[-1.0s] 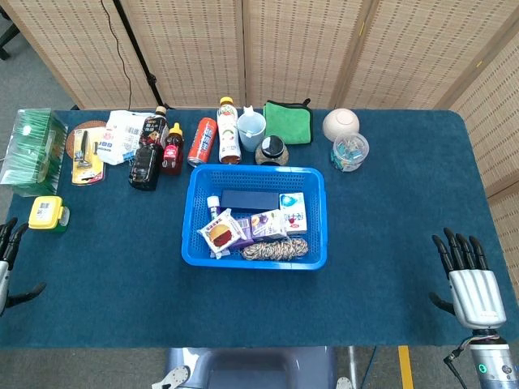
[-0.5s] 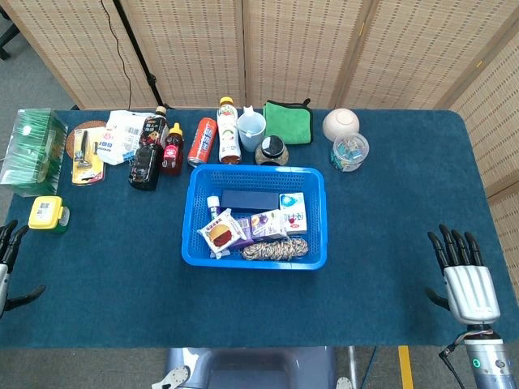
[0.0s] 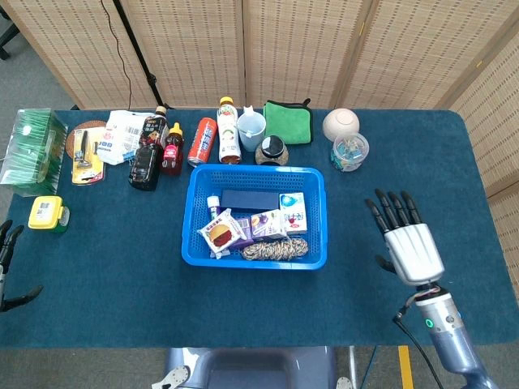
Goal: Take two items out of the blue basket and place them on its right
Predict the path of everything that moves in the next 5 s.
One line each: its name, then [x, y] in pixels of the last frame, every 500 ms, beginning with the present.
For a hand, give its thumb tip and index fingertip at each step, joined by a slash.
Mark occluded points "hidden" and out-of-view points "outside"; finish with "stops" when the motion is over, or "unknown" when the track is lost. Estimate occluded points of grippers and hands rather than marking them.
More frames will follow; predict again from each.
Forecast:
purple and white drink carton: [268, 225] [268, 225] [268, 225] [268, 225] [267, 225] [262, 222] [291, 176] [374, 166] [381, 198] [367, 209] [365, 211]
left robot hand: [41, 287]/[23, 227] [41, 284]/[20, 224] [39, 281]/[16, 220] [37, 279]/[13, 219] [38, 280]/[15, 220] [39, 281]/[16, 220] [40, 281]/[18, 221] [39, 283]/[17, 222] [41, 284]/[20, 224] stops
right robot hand: [376, 258]/[367, 200] [294, 241]/[276, 194] [260, 234]/[244, 196] [264, 236]/[249, 201] [269, 238]/[257, 207] [266, 235]/[251, 203] [298, 197]/[287, 154] [376, 185]/[377, 144] [388, 213]/[385, 177] [376, 225]/[368, 180] [368, 225]/[357, 173]

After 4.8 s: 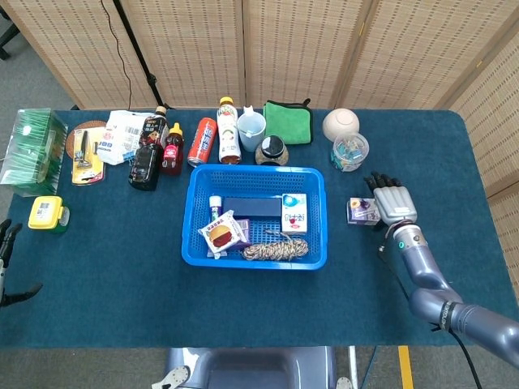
white snack packet with cake picture: [221, 234] [221, 234] [221, 234] [221, 234] [221, 234] [222, 236] [225, 238] [232, 224] [273, 185] [363, 156] [371, 188]
right robot hand: [375, 228]/[366, 179] [358, 220]/[344, 163] [305, 229]/[283, 175] [263, 236]/[234, 188] [247, 240]/[216, 205] [234, 247]/[214, 215] [234, 247]/[215, 219] [242, 234]/[222, 206] [285, 198]/[268, 166] [370, 173]/[364, 138] [377, 203]/[369, 171]

